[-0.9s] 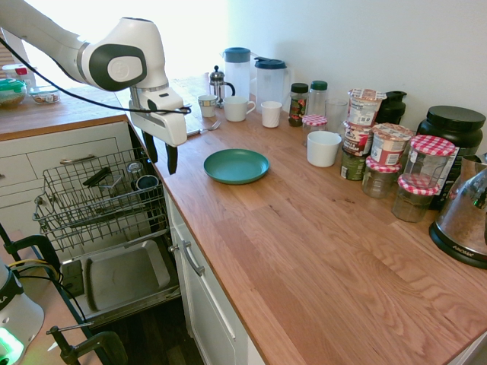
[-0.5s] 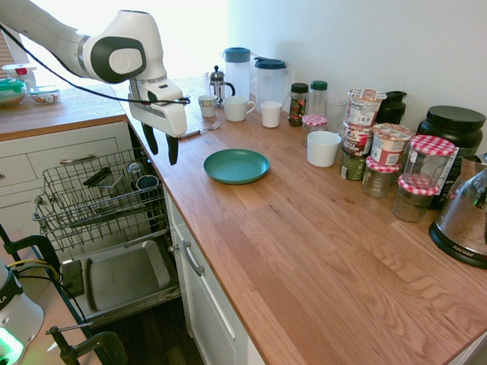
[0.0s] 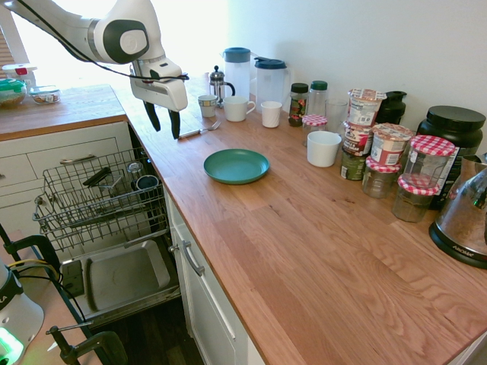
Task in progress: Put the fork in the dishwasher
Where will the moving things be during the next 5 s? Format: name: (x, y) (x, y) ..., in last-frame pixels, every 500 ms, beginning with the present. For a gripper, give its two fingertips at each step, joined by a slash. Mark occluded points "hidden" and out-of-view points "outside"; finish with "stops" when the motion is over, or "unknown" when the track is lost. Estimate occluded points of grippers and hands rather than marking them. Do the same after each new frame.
silver fork: (199, 132) (199, 132) (199, 132) (199, 132) (199, 132) (199, 132) (200, 132) (200, 130) (189, 120) (153, 117) (116, 134)
gripper: (178, 135)/(161, 128) (192, 125)/(177, 119) (203, 129)/(190, 123) (207, 134)/(196, 128) (206, 134)/(195, 129) (206, 135)/(197, 129) (204, 133)/(200, 130) (204, 131)/(203, 131) (193, 116)/(193, 115) (150, 116)/(150, 116) (121, 132)/(121, 131)

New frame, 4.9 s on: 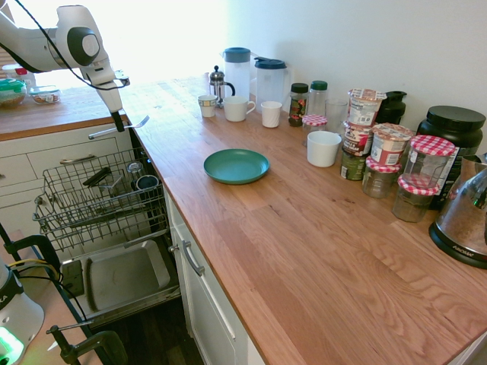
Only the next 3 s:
silver fork: (119, 129) (106, 150) (102, 178) (100, 200) (101, 208) stops
gripper: (121, 130)/(121, 129) (109, 148)/(109, 147) (99, 181)/(99, 180) (104, 200)/(104, 200) (103, 205)/(103, 204) (104, 205)/(103, 202) (94, 183)/(91, 175)

